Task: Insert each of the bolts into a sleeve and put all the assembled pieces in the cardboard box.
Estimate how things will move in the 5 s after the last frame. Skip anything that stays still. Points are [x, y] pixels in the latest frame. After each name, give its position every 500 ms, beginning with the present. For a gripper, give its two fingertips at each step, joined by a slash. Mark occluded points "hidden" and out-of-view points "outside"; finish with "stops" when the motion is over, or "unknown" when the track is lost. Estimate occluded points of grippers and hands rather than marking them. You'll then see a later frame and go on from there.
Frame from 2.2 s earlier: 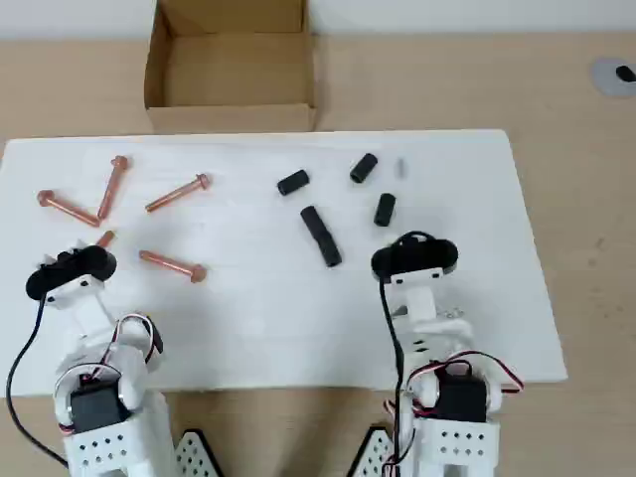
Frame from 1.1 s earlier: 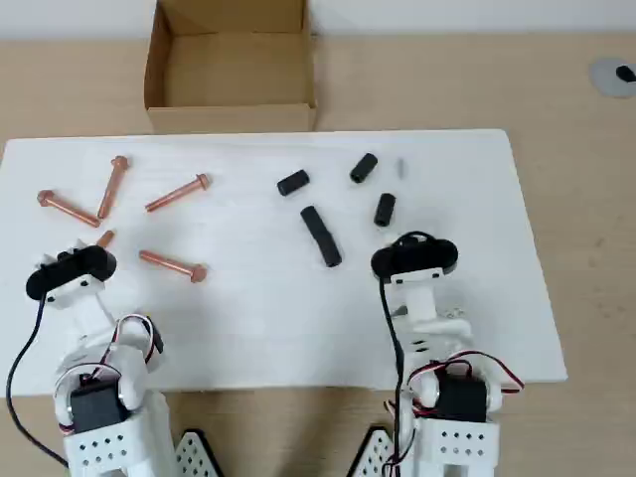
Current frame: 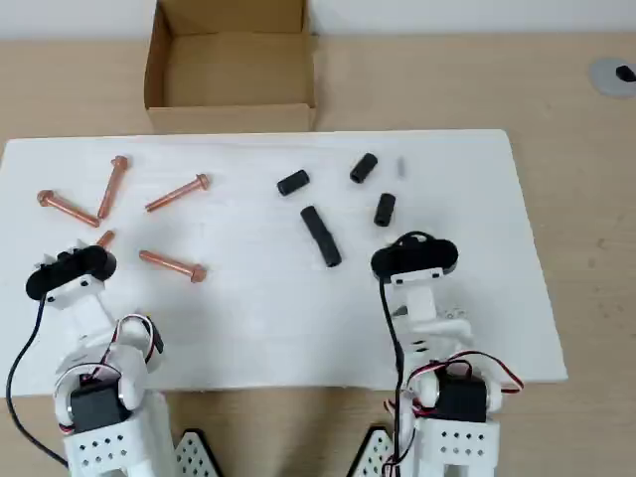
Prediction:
left gripper: [97, 296]/[107, 293] [97, 296]/[107, 293] [94, 288]/[104, 285] [89, 274]/[98, 272] [79, 226]/[97, 224] [68, 179]/[97, 177] [87, 165]/[118, 163] [101, 162]/[132, 158] [105, 163]/[133, 158] [109, 164]/[132, 159] [110, 156]/[126, 154]
right gripper: [409, 288]/[419, 287] [409, 288]/[419, 287] [411, 289]/[421, 288] [413, 289]/[424, 288] [416, 230]/[431, 229] [418, 171]/[438, 169] [403, 159]/[429, 151] [397, 161]/[425, 151] stops

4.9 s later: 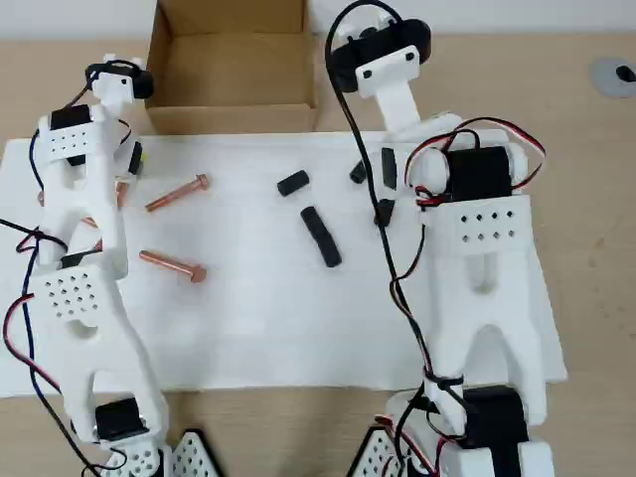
copper bolt: [122, 180] hidden [100, 151] [91, 235] [91, 247] [90, 254] stops
copper bolt: [68, 209] [52, 220] [45, 228] hidden hidden hidden [45, 228] stops
left gripper: [117, 161]/[133, 160] [81, 134]/[96, 132] [92, 127]/[108, 125] [87, 198]/[103, 197] [84, 235]/[101, 233] [82, 242]/[100, 240] stops
right gripper: [396, 162]/[424, 151] [379, 173]/[406, 162] [358, 182]/[386, 169] [344, 162]/[375, 149] [338, 159]/[375, 154] [354, 161]/[392, 162] [368, 160]/[406, 169] [365, 154]/[401, 167] [350, 154]/[384, 170] [347, 154]/[372, 171] [352, 155]/[366, 173]

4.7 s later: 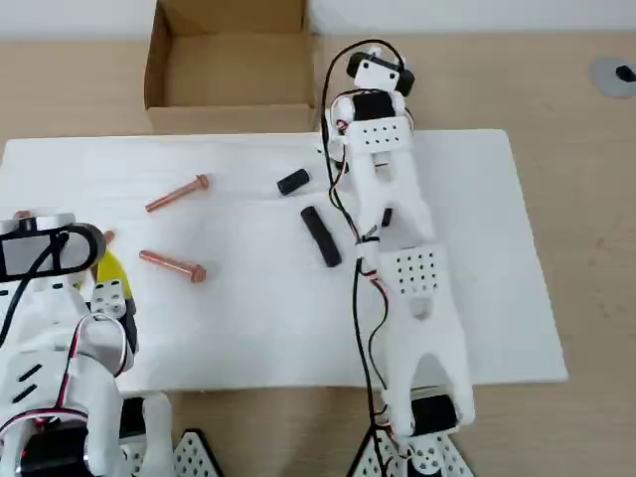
copper bolt: [88, 258] [88, 258] [82, 265] [77, 271] [73, 291] [83, 275] [140, 241] [171, 214] [188, 209] [213, 206] [227, 195]
black sleeve: [351, 164] [355, 168] hidden hidden hidden [372, 151] [325, 217] [280, 226] [256, 225] [254, 220] [248, 229]
left gripper: [79, 245]/[97, 243] [79, 245]/[97, 243] [70, 253]/[90, 248] [60, 260]/[82, 253] [38, 287]/[65, 273] [44, 271]/[71, 257] [105, 232]/[131, 222] [137, 204]/[165, 197] [156, 199]/[186, 193] [182, 196]/[213, 192] [198, 184]/[229, 182]
right gripper: [349, 153]/[368, 171] [354, 157]/[365, 174] [358, 102]/[373, 109] [362, 48]/[382, 44] [391, 70]/[417, 61] [360, 162]/[385, 151] [316, 229]/[338, 217] [272, 237]/[294, 222] [247, 234]/[268, 217] [245, 229]/[266, 211] [239, 238]/[257, 218]

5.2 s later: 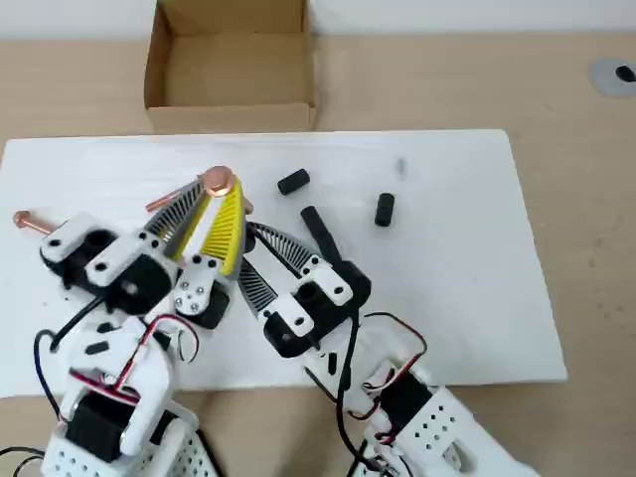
copper bolt: [231, 193] [219, 190] [220, 200] [224, 207] [232, 219] [241, 237] [273, 159] [271, 49] hidden hidden hidden
black sleeve: [243, 235] [242, 234] [243, 234] [243, 234] [243, 235] [243, 238] [272, 157] hidden hidden [272, 72] hidden
left gripper: [204, 181]/[235, 179] [190, 179]/[221, 176] [194, 187]/[225, 187] [199, 192]/[230, 192] [194, 198]/[235, 201] [182, 208]/[240, 216] [126, 220]/[133, 221] [101, 251]/[111, 248] [107, 259]/[117, 256] [104, 263]/[117, 258] [70, 258]/[97, 239]
right gripper: [235, 243]/[251, 224] [234, 244]/[250, 223] [234, 244]/[250, 223] [235, 244]/[250, 223] [235, 246]/[250, 223] [235, 248]/[250, 225] [259, 162]/[283, 145] [255, 46]/[279, 37] [261, 63]/[283, 55] [267, 78]/[287, 71] [269, 88]/[291, 80]

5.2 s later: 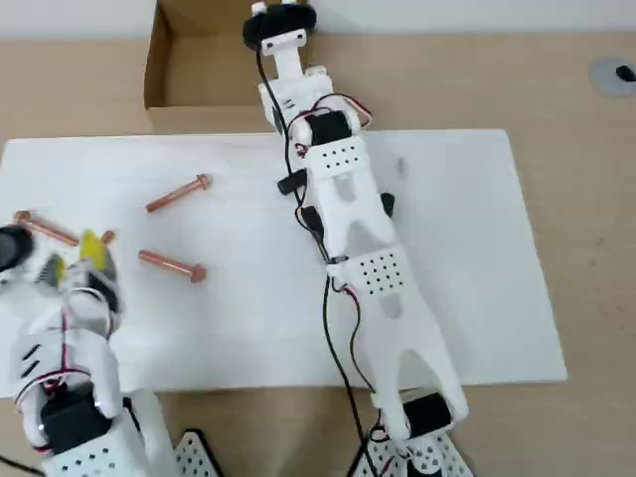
copper bolt: [45, 228] [45, 228] [45, 228] [45, 228] [45, 227] [49, 222] [52, 212] [52, 207] [48, 207] [73, 222] [62, 229]
left gripper: [56, 255]/[88, 232] [0, 231]/[17, 210] [4, 232]/[28, 206] [11, 231]/[30, 207] [19, 229]/[35, 211] [26, 220]/[37, 208] [32, 204]/[43, 194] [33, 194]/[46, 186] [32, 190]/[47, 182] [53, 199]/[71, 189] [44, 216]/[63, 206]
right gripper: [270, 91]/[292, 83] [273, 105]/[303, 93] [284, 118]/[314, 109] [284, 119]/[314, 110] [285, 120]/[314, 111] [286, 122]/[316, 113] [291, 118]/[321, 111] [293, 140]/[323, 131] [291, 179]/[320, 167] [293, 208]/[320, 192] [295, 220]/[322, 205]

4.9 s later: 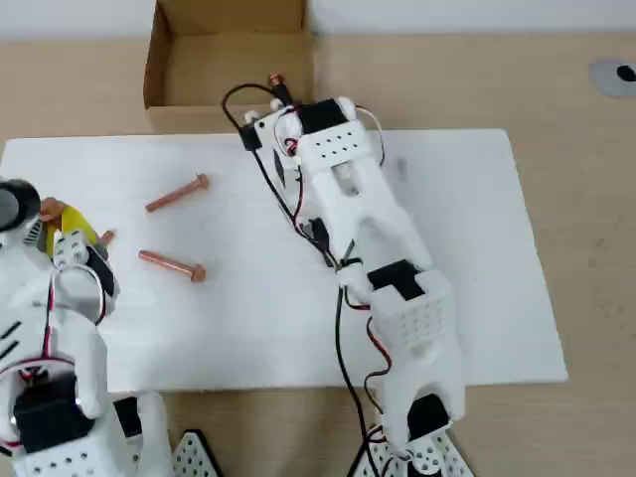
copper bolt: [62, 228] [65, 236] [65, 236] [65, 236] [65, 236] [65, 236] [69, 236] [88, 240] [108, 244] [139, 228] [170, 206]
black sleeve: [314, 222] [314, 222] [313, 223] [312, 223] [311, 225] [312, 225] hidden hidden [264, 236] [255, 230] [243, 224]
left gripper: [43, 215]/[63, 204] [47, 223]/[67, 213] [47, 223]/[67, 213] [47, 223]/[67, 213] [47, 223]/[67, 213] [47, 223]/[67, 213] [50, 225]/[71, 214] [63, 229]/[88, 217] [75, 233]/[105, 220] [105, 213]/[136, 203] [138, 185]/[170, 179]
right gripper: [294, 219]/[322, 203] [296, 228]/[324, 212] [297, 228]/[324, 213] [298, 229]/[324, 214] [301, 230]/[320, 218] [301, 224]/[320, 212] [294, 203]/[313, 191] [278, 220]/[298, 208] [262, 238]/[282, 224] [246, 241]/[267, 226] [235, 237]/[255, 221]

